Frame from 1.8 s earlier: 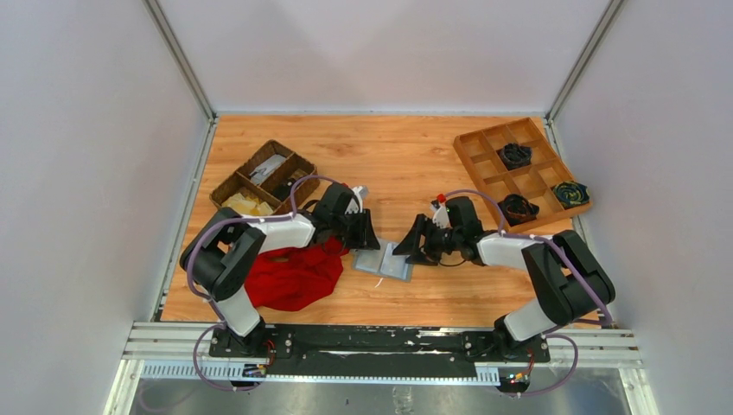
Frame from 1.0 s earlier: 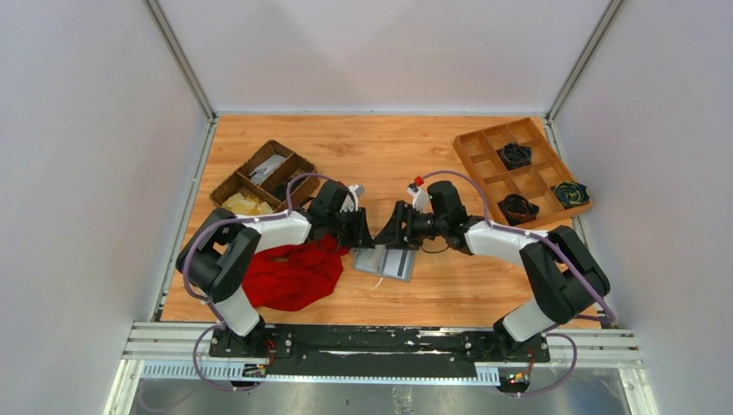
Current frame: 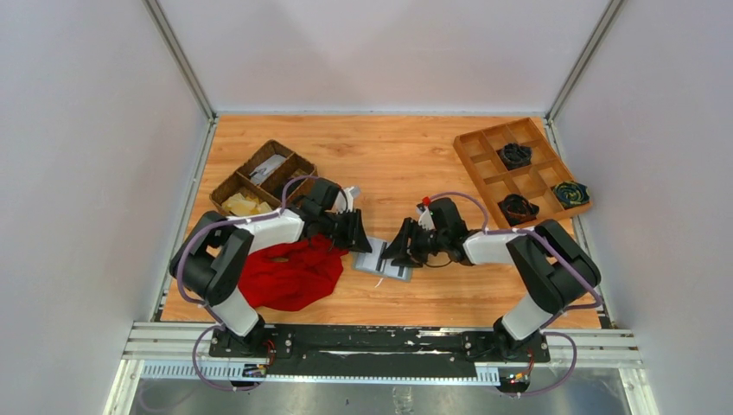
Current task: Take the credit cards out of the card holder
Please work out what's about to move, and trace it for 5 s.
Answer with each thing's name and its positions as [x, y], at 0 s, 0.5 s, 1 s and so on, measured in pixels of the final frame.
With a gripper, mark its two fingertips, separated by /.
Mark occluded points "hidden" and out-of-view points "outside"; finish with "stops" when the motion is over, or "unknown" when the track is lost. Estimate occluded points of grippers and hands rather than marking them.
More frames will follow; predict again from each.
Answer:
grey card holder: [384, 260] [384, 260] [388, 260] [393, 262] [397, 259] [400, 254] [404, 251] stops
white card with black stripe: [386, 259] [381, 257] [384, 257] [388, 258] [391, 255] [393, 251] [397, 249] [401, 249] [402, 249] [413, 247] [419, 239]
robot's left gripper: [367, 251]/[372, 250] [369, 255]/[374, 254] [371, 255]/[375, 254] [370, 254]/[375, 253] [370, 254]/[375, 254] [372, 272]/[377, 271] [388, 246]/[394, 245] [389, 252]/[395, 251] [390, 252]/[395, 251] [387, 248]/[392, 247] [388, 240]/[393, 240]
robot's right gripper: [381, 256]/[390, 263] [381, 253]/[385, 258] [390, 255]/[390, 255] [396, 256]/[396, 256] [397, 263]/[397, 263] [399, 246]/[399, 246] [406, 247]/[406, 247] [411, 248]/[413, 250] [409, 247]/[409, 247] [421, 249]/[421, 249] [434, 234]/[434, 234]

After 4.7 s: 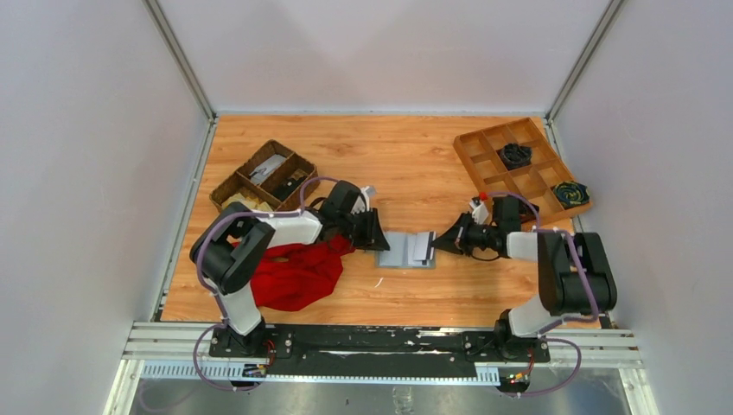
white card with black stripe: [421, 245] [418, 233] [412, 225] [400, 230] [384, 207] [359, 170] hidden hidden hidden hidden hidden
robot's left gripper: [384, 248]/[390, 247] [393, 235]/[400, 234] [394, 230]/[403, 228] [397, 230]/[400, 229] [395, 223]/[395, 223] [325, 142]/[325, 142] [268, 148]/[268, 148] [264, 142]/[264, 142] [263, 168]/[263, 168] [270, 160]/[270, 160] [272, 159]/[272, 159]
robot's right gripper: [431, 244]/[431, 244] [432, 228]/[432, 228] [418, 226]/[418, 226] [408, 231]/[408, 231] [404, 228]/[406, 231] [406, 219]/[416, 221] [407, 222]/[419, 226] [416, 199]/[431, 206] [451, 192]/[466, 205] [455, 181]/[469, 195] [454, 173]/[466, 187]

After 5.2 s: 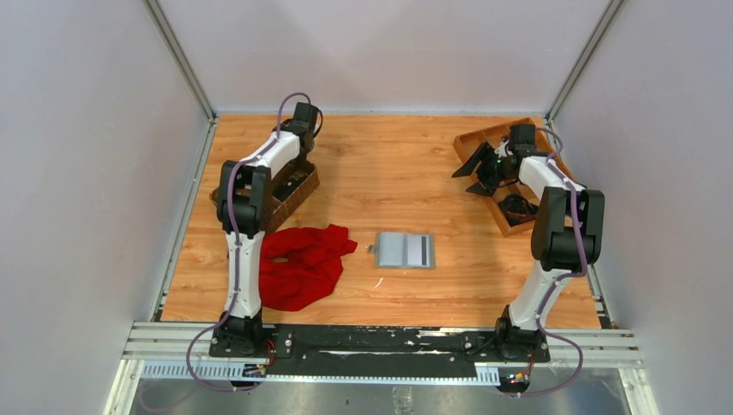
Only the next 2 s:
robot's left gripper: [270, 156]/[271, 157] [270, 155]/[281, 163] [275, 137]/[290, 142] [299, 205]/[315, 206] [288, 228]/[307, 228]
robot's right gripper: [454, 174]/[466, 187] [454, 173]/[466, 187] [456, 164]/[471, 176] [442, 219]/[467, 215] [445, 222]/[471, 220]

